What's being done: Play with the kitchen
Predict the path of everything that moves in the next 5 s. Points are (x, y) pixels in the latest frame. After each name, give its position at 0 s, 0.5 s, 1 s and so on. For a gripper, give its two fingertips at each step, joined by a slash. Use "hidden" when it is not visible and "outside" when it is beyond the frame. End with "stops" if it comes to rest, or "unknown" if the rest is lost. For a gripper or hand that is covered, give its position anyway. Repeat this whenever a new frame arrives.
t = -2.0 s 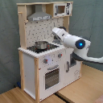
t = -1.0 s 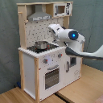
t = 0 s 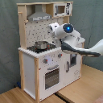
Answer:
white robot gripper: (49, 33)/(53, 42) (49, 34)/(52, 44) (49, 35)/(52, 45) (49, 36)/(52, 45) (49, 37)/(53, 45) (49, 38)/(53, 45) (48, 38)/(52, 44) (47, 38)/(51, 44) (45, 39)/(49, 44) (43, 40)/(48, 45) (42, 42)/(48, 47)

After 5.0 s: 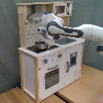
white robot gripper: (42, 42)/(48, 47) (43, 41)/(48, 44) (44, 37)/(51, 41) (46, 33)/(53, 38) (48, 30)/(55, 35) (50, 26)/(58, 31) (52, 22)/(60, 27) (52, 19)/(60, 24) (51, 17)/(59, 22) (49, 17)/(57, 21) (48, 17)/(56, 19)

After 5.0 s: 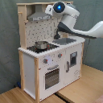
white robot gripper: (48, 17)/(56, 19) (48, 17)/(55, 19) (47, 17)/(55, 19) (47, 18)/(55, 19) (47, 18)/(55, 19) (49, 20)/(56, 20) (50, 21)/(57, 21) (52, 23)/(58, 22) (54, 24)/(60, 23) (56, 23)/(62, 23) (57, 22)/(63, 21)

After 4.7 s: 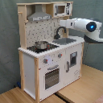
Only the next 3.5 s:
white robot gripper: (57, 23)/(63, 23) (57, 21)/(63, 20) (58, 18)/(64, 18) (58, 17)/(64, 16) (57, 16)/(63, 16) (56, 15)/(62, 15) (54, 15)/(60, 15) (52, 15)/(58, 15)

